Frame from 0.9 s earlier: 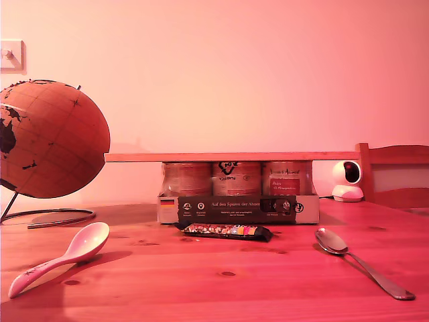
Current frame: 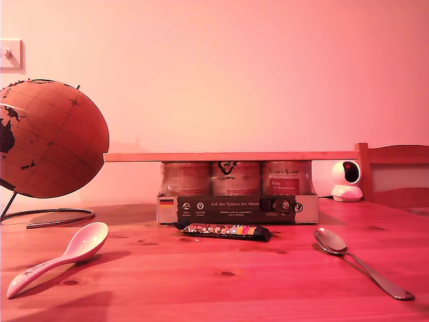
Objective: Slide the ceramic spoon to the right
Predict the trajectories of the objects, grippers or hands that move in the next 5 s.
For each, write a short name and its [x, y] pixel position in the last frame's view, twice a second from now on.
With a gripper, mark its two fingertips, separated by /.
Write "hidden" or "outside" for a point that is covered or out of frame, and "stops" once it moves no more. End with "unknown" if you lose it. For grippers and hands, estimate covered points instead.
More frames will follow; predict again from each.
white ceramic spoon: [67, 256] [67, 256] [67, 256] [67, 256] [67, 256] [68, 256] [68, 256] [72, 256] [91, 255] [129, 257] [184, 259]
left gripper: outside outside [20, 184]/[31, 181] [44, 205]/[58, 199] [46, 242]/[70, 237] [42, 263]/[68, 260] [42, 267]/[64, 265] [46, 269]/[65, 271] [68, 268]/[85, 270] [109, 270]/[125, 272] [165, 272]/[180, 273]
right gripper: outside [387, 95]/[389, 107] [386, 101]/[389, 115] [387, 105]/[389, 119] [387, 107]/[390, 121] [388, 108]/[391, 122] [389, 109]/[391, 123] [389, 111]/[392, 125] [389, 113]/[392, 127] [390, 123]/[393, 136] [391, 133]/[393, 145]

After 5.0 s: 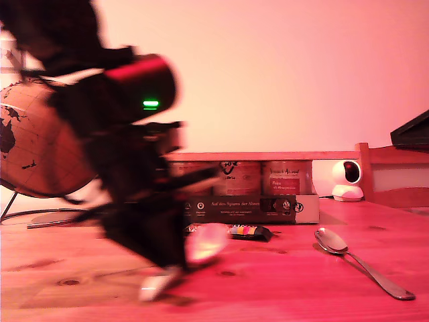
white ceramic spoon: [190, 258] [247, 252] [265, 259] stops
left gripper: [170, 272]/[186, 273] [230, 260]/[245, 261] [250, 256]/[261, 252] [255, 248]/[266, 244] [211, 208]/[220, 205] [171, 172]/[177, 170] outside outside outside outside outside
right gripper: [391, 133]/[393, 145] [391, 133]/[394, 146] [394, 142]/[399, 156] [395, 142]/[399, 156] [403, 145]/[407, 157] [411, 147]/[415, 158] [414, 143]/[418, 153] [418, 139]/[421, 149] [420, 135]/[424, 146] outside outside

